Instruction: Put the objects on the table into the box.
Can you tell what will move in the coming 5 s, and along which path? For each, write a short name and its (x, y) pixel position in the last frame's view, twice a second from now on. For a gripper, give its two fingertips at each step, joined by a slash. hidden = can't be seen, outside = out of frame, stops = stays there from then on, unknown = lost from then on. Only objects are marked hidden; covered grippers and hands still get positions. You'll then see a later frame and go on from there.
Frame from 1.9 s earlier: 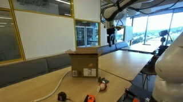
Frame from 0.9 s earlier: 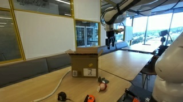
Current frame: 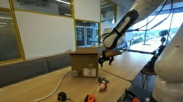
pink plush radish with green leaves: (103, 84) (103, 84) (103, 84) (103, 84) (103, 84) (103, 84) (103, 81) (103, 73) (99, 58) (93, 46) (87, 39)
open cardboard box: (85, 63) (85, 63) (85, 63) (85, 63) (85, 63) (85, 63) (85, 63) (85, 63) (83, 62) (80, 62) (81, 62)
gripper: (110, 64)/(102, 67) (109, 73)/(100, 74) (108, 80)/(100, 79) (106, 84)/(98, 82) (107, 87)/(99, 85) (105, 88)/(101, 87) (104, 86)/(102, 86) (104, 74)/(102, 74) (99, 58)/(97, 58) (92, 44)/(90, 44) (85, 36)/(83, 36)

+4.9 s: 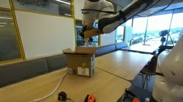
pink plush radish with green leaves: (87, 39) (86, 38) (86, 44) (87, 51) hidden hidden hidden hidden hidden hidden hidden
gripper: (86, 37)/(84, 38) (84, 36)/(82, 36) (85, 43)/(83, 43) (86, 50)/(85, 50) (89, 51)/(85, 52) (91, 50)/(84, 51) (89, 50)/(82, 51) (90, 51)/(82, 54) (93, 60)/(85, 63) (99, 68)/(94, 74) (100, 76)/(97, 82)

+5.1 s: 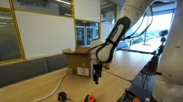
gripper: (100, 77)/(97, 83) (99, 85)/(97, 92) (97, 91)/(95, 99) (94, 96)/outside (92, 97)/outside (91, 93)/(91, 101) (91, 93)/(91, 101) (91, 94)/(92, 101) (91, 95)/outside stops

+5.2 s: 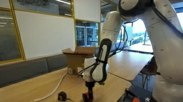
orange tape measure: (87, 97) (83, 82) (81, 64) (77, 49) (79, 43) (83, 47) (87, 51) hidden hidden hidden hidden
gripper: (90, 94)/(90, 101) (86, 80)/(84, 87) (84, 62)/(81, 68) (81, 48)/(77, 53) (82, 40)/(77, 45) (88, 45)/(83, 48) (91, 50)/(86, 51) (91, 49)/(85, 51) (89, 49)/(83, 50) (85, 53)/(79, 56) (84, 62)/(77, 67)

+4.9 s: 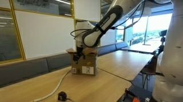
black tape measure with strap: (62, 96) (62, 96) (62, 96) (62, 96) (62, 96) (62, 96) (63, 95) (64, 92) (63, 82) (60, 70) hidden
gripper: (84, 59)/(77, 63) (85, 72)/(79, 77) (83, 81)/(78, 87) (77, 86)/(71, 93) (71, 90)/(65, 97) (67, 93)/(60, 101) (65, 93)/(59, 100) (65, 93)/(62, 96) (63, 82)/(60, 85) (61, 67)/(58, 70) (64, 54)/(61, 56)

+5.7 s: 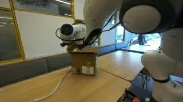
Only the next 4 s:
gripper: (69, 42)/(66, 44) (79, 40)/(76, 41) (86, 42)/(84, 43) (90, 49)/(87, 50) (92, 54)/(89, 55) (94, 55)/(89, 56) (91, 52)/(86, 54) (84, 45)/(78, 47) (75, 47)/(68, 50)

